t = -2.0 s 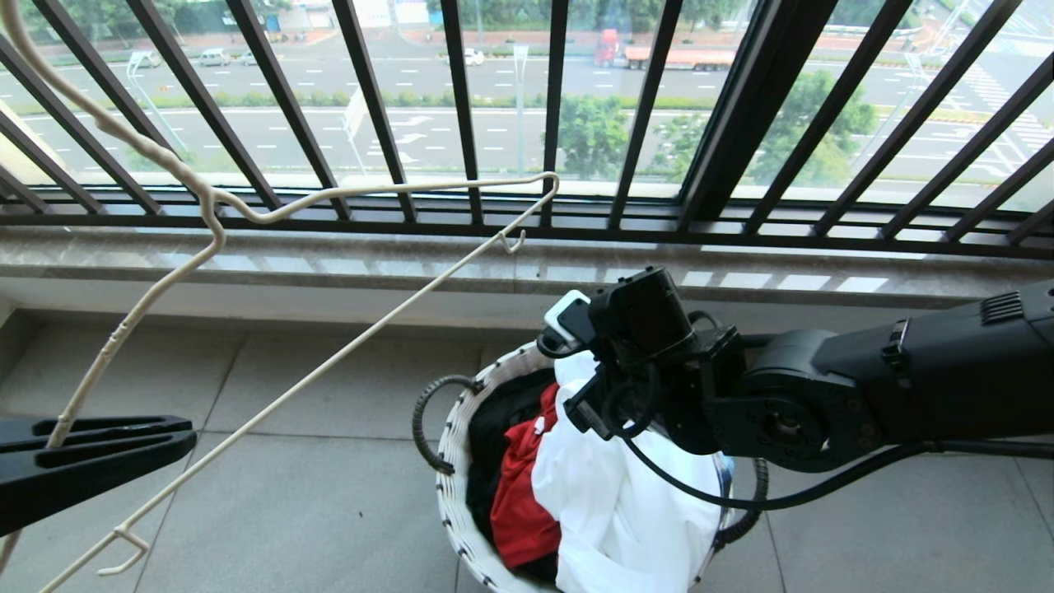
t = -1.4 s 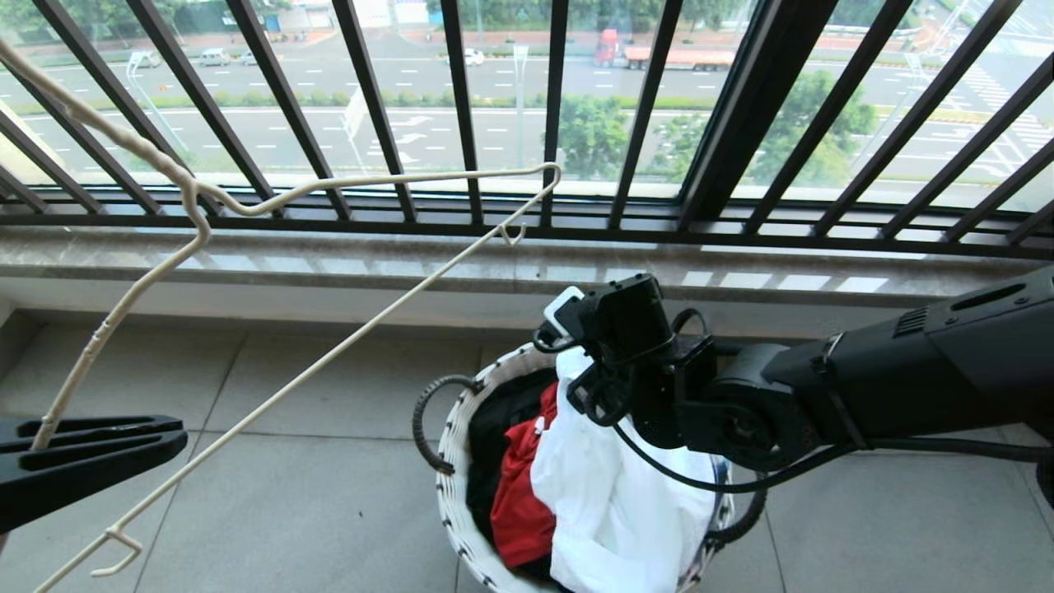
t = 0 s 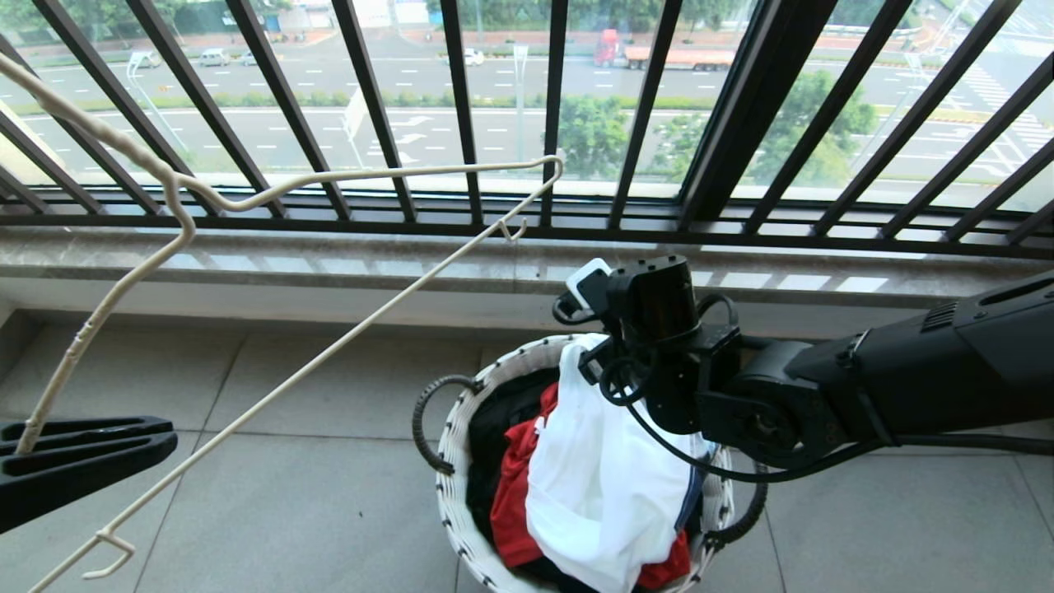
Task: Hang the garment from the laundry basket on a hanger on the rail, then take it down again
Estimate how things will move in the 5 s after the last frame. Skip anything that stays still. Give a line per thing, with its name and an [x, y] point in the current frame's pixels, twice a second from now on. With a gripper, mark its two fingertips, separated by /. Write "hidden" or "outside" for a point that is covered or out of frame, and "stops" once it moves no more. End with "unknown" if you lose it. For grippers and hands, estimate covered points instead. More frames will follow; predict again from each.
beige wire hanger: [219, 273] [219, 273] [217, 273] [219, 274] [235, 288] [255, 295] [265, 290] [275, 285] [278, 283] [275, 277] [272, 264]
white printed T-shirt: [614, 463] [614, 463] [612, 461] [611, 453] [620, 436] [625, 424] [625, 417] [626, 411] [624, 410] [620, 412] [614, 413]
robot's left gripper: [168, 424]/[171, 432] [167, 424]/[170, 432] [165, 424]/[168, 432] [165, 426]/[167, 435] [185, 436]/[188, 444] [233, 423]/[236, 431] [243, 417]/[247, 424] [244, 419]/[247, 425] [242, 420]/[246, 427] [241, 415]/[244, 422] [247, 398]/[251, 404]
robot's right gripper: [588, 351]/[655, 303] [584, 352]/[649, 305] [593, 344]/[638, 312] [616, 319]/[618, 318] [620, 285]/[622, 285] [653, 256]/[655, 255] [669, 240]/[670, 239] [670, 240]/[672, 239] [667, 243]/[669, 243] [662, 250]/[663, 249] [658, 254]/[660, 253]

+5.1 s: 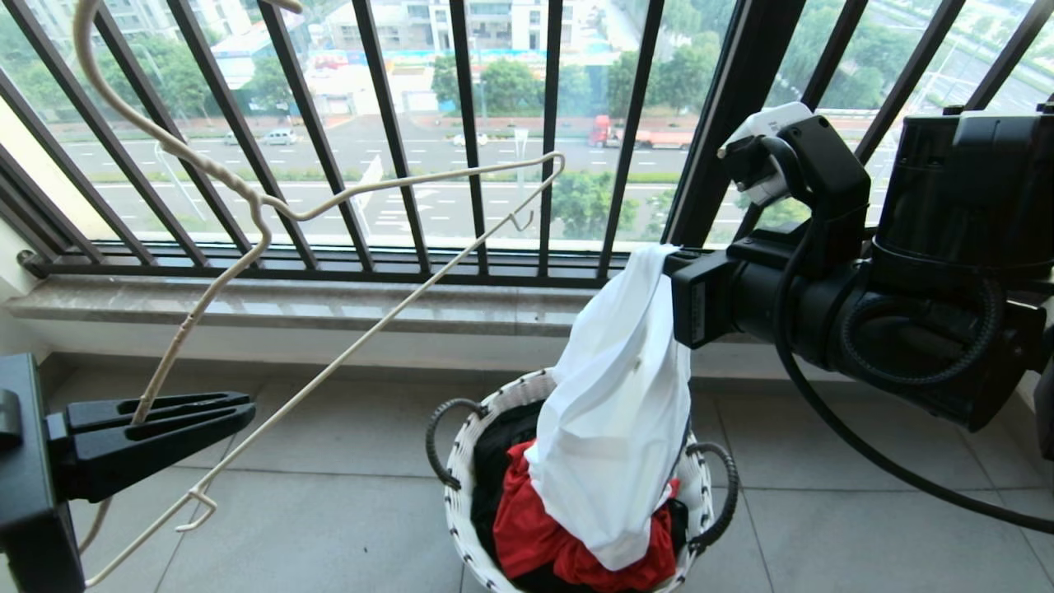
beige wire hanger: [272, 262] [284, 267] [296, 273] [304, 278] [311, 287] [329, 308] [335, 351] [372, 394] [413, 404] [423, 376] [405, 357]
white printed T-shirt: [613, 413] [609, 421] [604, 429] [601, 436] [600, 440] [603, 434] [605, 429] [606, 428] [604, 428] stops
robot's left gripper: [247, 398]/[251, 405] [257, 402]/[261, 409] [274, 409]/[277, 416] [278, 410]/[281, 417] [280, 419]/[283, 425] [290, 434]/[294, 441] [251, 479]/[253, 487] [302, 503]/[305, 511] [346, 477]/[349, 483] [369, 458]/[373, 462] [355, 422]/[359, 426]
robot's right gripper: [658, 255]/[659, 254] [651, 261]/[653, 260] [639, 275]/[641, 274] [631, 282]/[633, 281] [629, 285]/[630, 284] [638, 268]/[640, 267] [653, 247]/[654, 246] [652, 243]/[654, 242] [641, 244]/[643, 244] [626, 247]/[627, 247] [646, 229]/[647, 229]

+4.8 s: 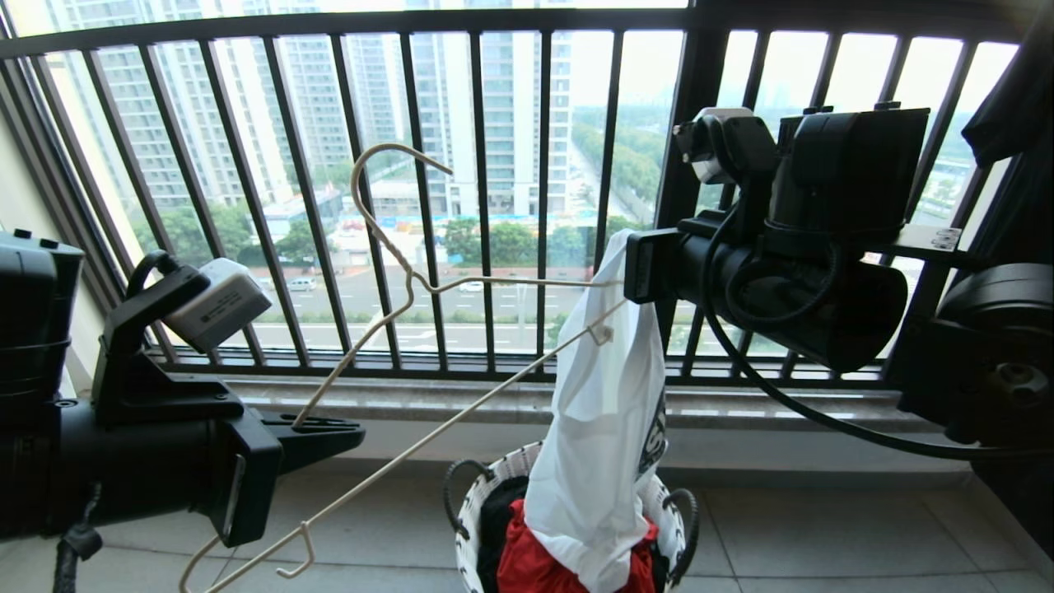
beige wire hanger: [408, 359] [402, 354] [432, 348] [432, 353] [441, 367] [457, 384] [459, 383] [459, 378] [458, 372] [462, 376] [464, 384]
robot's left gripper: [359, 426]/[363, 429] [353, 420]/[357, 423] [384, 407]/[389, 410] [373, 403]/[378, 406] [387, 421]/[392, 424] [403, 442]/[408, 446] [405, 445]/[410, 449] [408, 447]/[414, 452] [401, 422]/[407, 426] stops
robot's right gripper: [634, 237]/[636, 237] [647, 228]/[649, 228] [624, 246]/[626, 246] [672, 260]/[673, 259] [672, 254]/[673, 254] [665, 250]/[667, 250] [661, 242]/[662, 242] [654, 231]/[655, 231] [639, 235]/[640, 235] [638, 228]/[640, 228] [647, 230]/[649, 230]

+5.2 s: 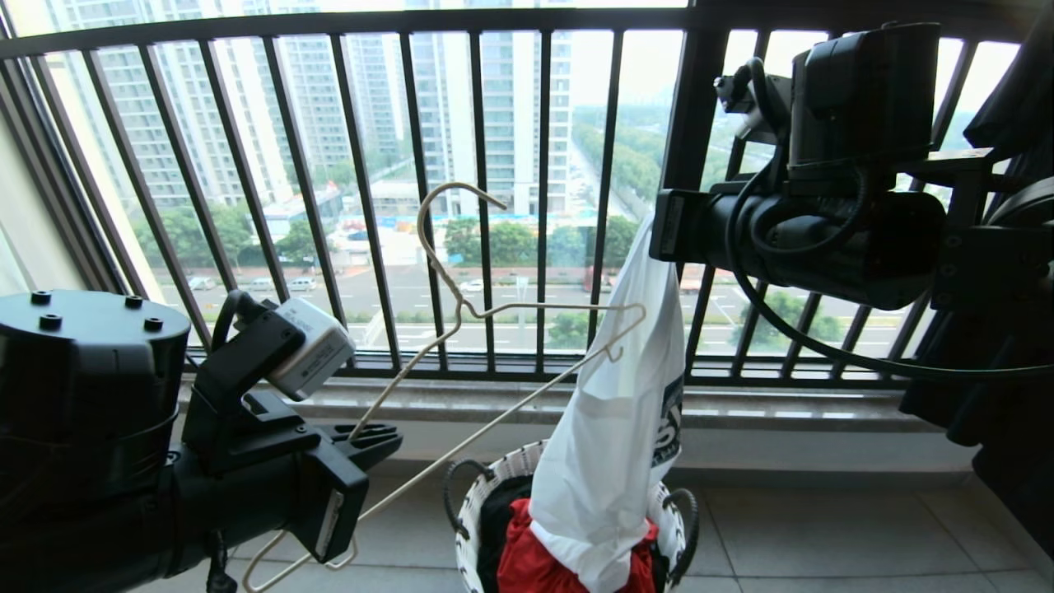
beige wire hanger: [458, 379] [459, 382] [453, 381] [445, 372] [445, 361] [452, 357] [465, 359] [473, 343] [476, 329] [476, 316] [475, 306]
white printed T-shirt: [611, 420] [609, 420] [604, 422] [607, 420] [603, 424] [596, 429] [587, 429] [568, 424] [548, 417] [540, 410] [531, 408]
robot's left gripper: [396, 429]/[402, 433] [398, 430]/[404, 435] [392, 426]/[397, 430] [386, 421]/[392, 425] [380, 409]/[385, 413] [387, 402]/[393, 405] [415, 401]/[420, 404] [427, 397]/[433, 399] [435, 382]/[440, 384] [449, 373]/[454, 375] [453, 369]/[459, 371]
robot's right gripper: [661, 221]/[663, 221] [662, 221]/[663, 221] [655, 223]/[657, 223] [660, 219]/[662, 219] [649, 234]/[651, 234] [624, 251]/[626, 251] [587, 261]/[589, 262] [544, 256]/[546, 256] [524, 267]/[526, 267] [505, 235]/[507, 235] [480, 244]/[482, 244]

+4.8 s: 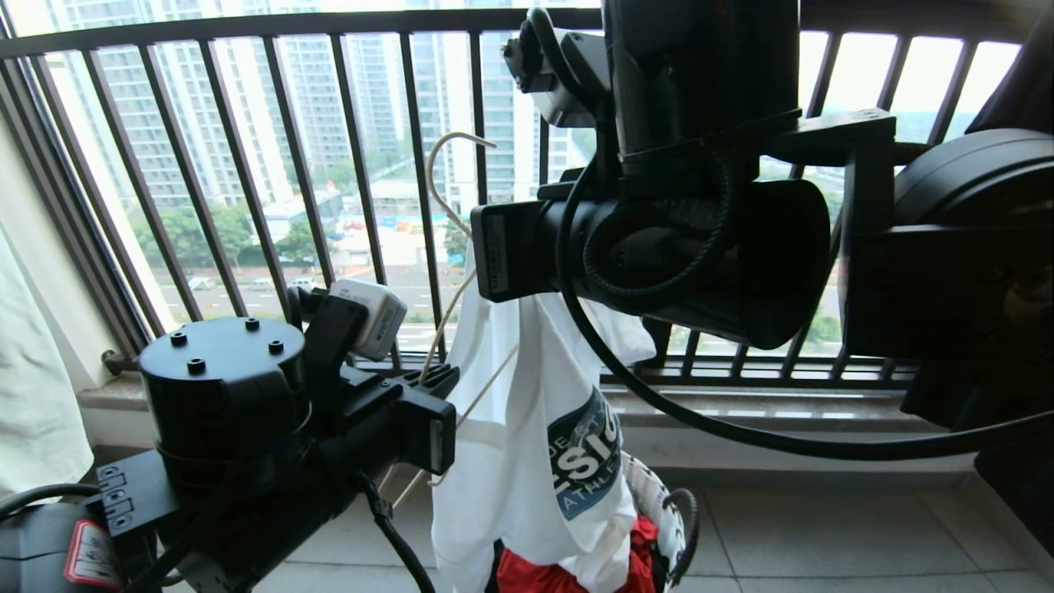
beige wire hanger: [476, 308] [473, 303] [475, 298] [483, 292] [469, 280] [464, 271] [476, 286] [484, 299] [478, 306] [473, 318] [473, 334]
white printed T-shirt: [534, 409] [528, 407] [525, 406] [523, 403] [515, 395] [509, 389] [517, 396] [525, 403] [531, 407] [536, 413] [544, 420]
robot's left gripper: [452, 367]/[458, 369] [454, 368]/[460, 369] [457, 353]/[463, 355] [455, 340]/[461, 342] [443, 323]/[450, 324] [441, 311]/[448, 312] [457, 327]/[463, 327] [464, 346]/[469, 347] [448, 352]/[452, 353] [438, 380]/[441, 382] [428, 400]/[430, 404]
robot's right gripper: [494, 234]/[497, 234] [466, 253]/[469, 253] [458, 266]/[460, 265] [432, 273]/[500, 256] [505, 282]/[592, 256] [640, 229]/[642, 229] [670, 212]/[672, 211] [659, 178]/[661, 176] [629, 206]/[660, 172] [601, 230]/[638, 160] [602, 310]/[621, 211]

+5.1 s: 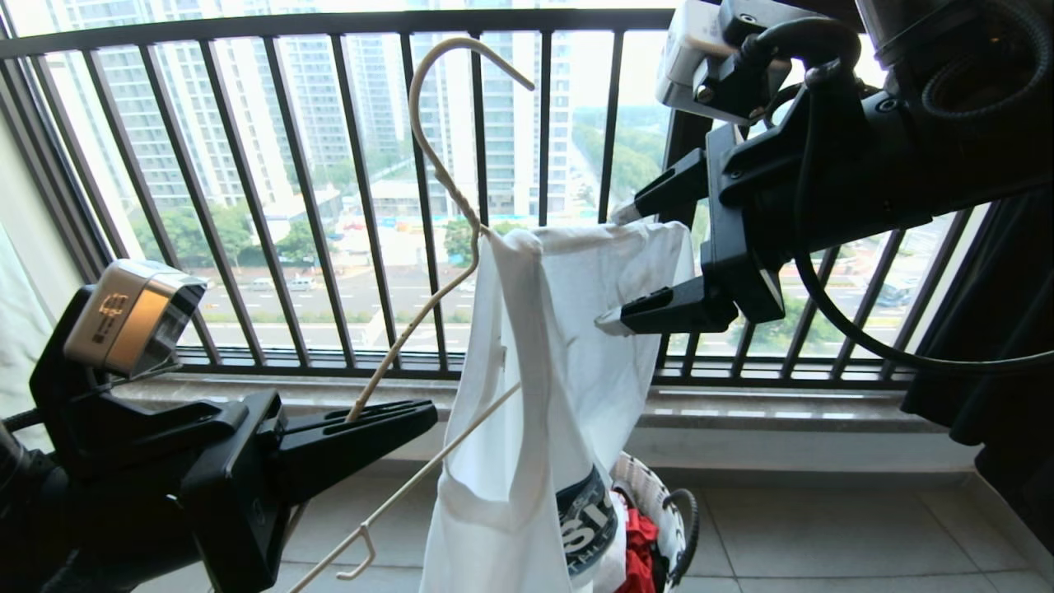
beige wire hanger: [473, 336] [473, 348] [469, 349] [471, 357] [478, 363] [479, 374] [485, 341] [489, 271] [512, 195] [530, 186] [544, 201]
white printed T-shirt: [545, 420] [544, 428] [543, 428] [549, 432] [575, 435] [594, 444] [611, 444] [607, 416] [604, 371] [604, 369] [605, 384]
robot's left gripper: [427, 403]/[429, 407] [428, 424]/[430, 429] [421, 423]/[422, 428] [416, 438]/[417, 444] [414, 426]/[415, 432] [416, 424]/[418, 429] [338, 323]/[339, 347] [150, 196]/[112, 168] [131, 238]/[128, 237] [313, 334]/[315, 333] [410, 333]/[412, 332]
robot's right gripper: [600, 317]/[619, 214] [549, 323]/[570, 207] [528, 352]/[547, 233] [514, 350]/[527, 257] [526, 300]/[528, 286] [529, 294]/[530, 279] [546, 309]/[547, 301] [544, 260]/[546, 253] [552, 181]/[556, 177] [581, 165]/[586, 163] [583, 207]/[588, 205]

